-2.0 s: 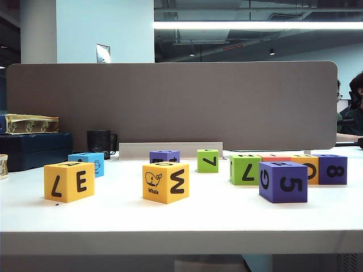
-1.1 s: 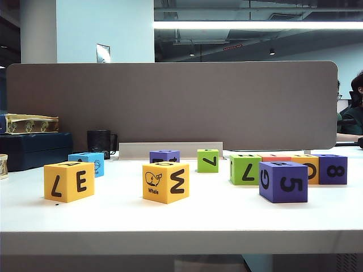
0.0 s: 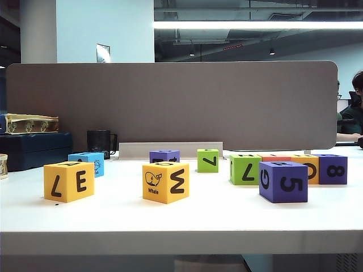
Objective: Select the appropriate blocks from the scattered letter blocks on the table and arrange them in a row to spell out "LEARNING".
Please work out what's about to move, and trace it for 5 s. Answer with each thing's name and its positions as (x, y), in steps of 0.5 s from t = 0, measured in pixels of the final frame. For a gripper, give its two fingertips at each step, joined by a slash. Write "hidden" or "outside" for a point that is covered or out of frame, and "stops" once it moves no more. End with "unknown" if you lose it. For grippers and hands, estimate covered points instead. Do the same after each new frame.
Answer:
robot's left gripper: outside outside outside outside (11, 34)/(12, 34) (32, 31)/(33, 30) (93, 43)/(93, 43) (131, 52)/(132, 51) (191, 96)/(192, 95) (228, 106)/(240, 101) (251, 126)/(266, 120)

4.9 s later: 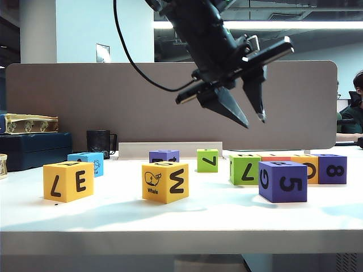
purple block marked 5 and G: (283, 182) (283, 182) (283, 182) (274, 180) (265, 178) (256, 177) stops
robot's left gripper: (249, 125)/(264, 120) (255, 138)/(298, 117) (262, 170)/(311, 154) (248, 178)/(297, 168) (231, 181)/(279, 176) (209, 172)/(255, 172) (205, 164)/(250, 161) (220, 156)/(271, 154) (227, 163)/(278, 158) (237, 169)/(277, 165) (243, 171)/(271, 169)

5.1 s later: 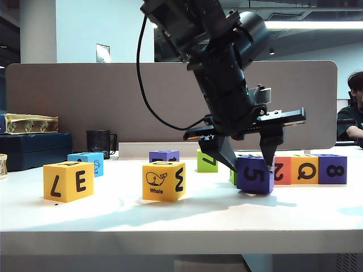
purple block marked 5 and G: (255, 175) (251, 128) (222, 125) (213, 140) (212, 153) (213, 159) (212, 166) (212, 168) (210, 169) (206, 170) (204, 170)
robot's left gripper: (241, 170)/(270, 168) (240, 121)/(267, 116) (206, 120)/(231, 117) (200, 142)/(225, 138) (201, 153)/(225, 149) (201, 156)/(225, 152) (201, 164)/(225, 160) (199, 165)/(230, 160) (198, 169)/(229, 164) (186, 173)/(223, 168) (188, 152)/(231, 147)

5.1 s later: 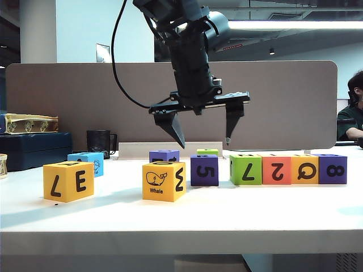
green block marked 7: (208, 160) (208, 160) (208, 160) (208, 160) (207, 160) (204, 160) (205, 160) (205, 160) (205, 160) (202, 140) (189, 103)
robot's left gripper: (185, 148)/(228, 144) (182, 136)/(221, 132) (193, 126)/(220, 121) (196, 129)/(223, 124) (204, 140)/(238, 131) (197, 147)/(231, 142) (200, 135)/(233, 127) (190, 152)/(223, 147) (196, 154)/(217, 151) (196, 136)/(216, 132) (179, 93)/(200, 88)
robot's right gripper: outside outside (352, 6)/(352, 6) (341, 6)/(341, 6) (345, 8)/(345, 8) (352, 12)/(352, 12) stops

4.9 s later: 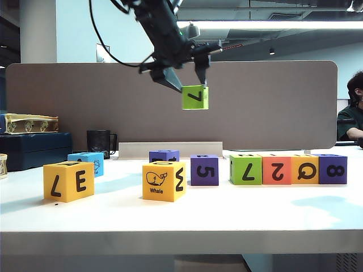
green block marked 7: (195, 97) (162, 130) (150, 151) (145, 162) (148, 156) (139, 159) (134, 165) (131, 171) stops
robot's left gripper: (183, 92)/(204, 87) (151, 120)/(174, 118) (139, 142)/(164, 141) (136, 151)/(161, 151) (138, 146)/(163, 145) (128, 144)/(152, 145) (123, 155)/(148, 157) (111, 166)/(147, 168) (94, 125)/(136, 129) (56, 139)/(98, 149) (54, 167)/(96, 176)
robot's right gripper: (354, 13)/(354, 13) (354, 13)/(354, 13) (354, 13)/(354, 13) (354, 13)/(354, 13) (355, 14)/(355, 14) (355, 14)/(355, 14) (357, 14)/(357, 14) (357, 14)/(357, 14) (357, 14)/(357, 14) outside outside

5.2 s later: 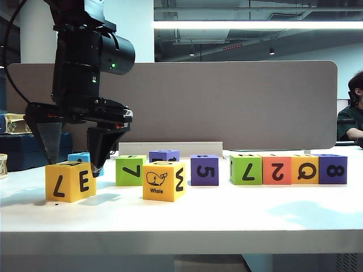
yellow block marked 7 and E: (70, 181) (85, 166) (109, 140) (155, 135) (167, 149) (170, 160) (172, 167) (174, 170) stops
robot's left gripper: (54, 166)/(95, 176) (62, 167)/(86, 174) (94, 132)/(119, 133) (150, 121)/(174, 117) (155, 140)/(178, 137) (154, 156)/(178, 154) (151, 159)/(184, 156) (153, 157)/(185, 153) (128, 115)/(158, 115) (82, 120)/(111, 122) (89, 140)/(117, 141)

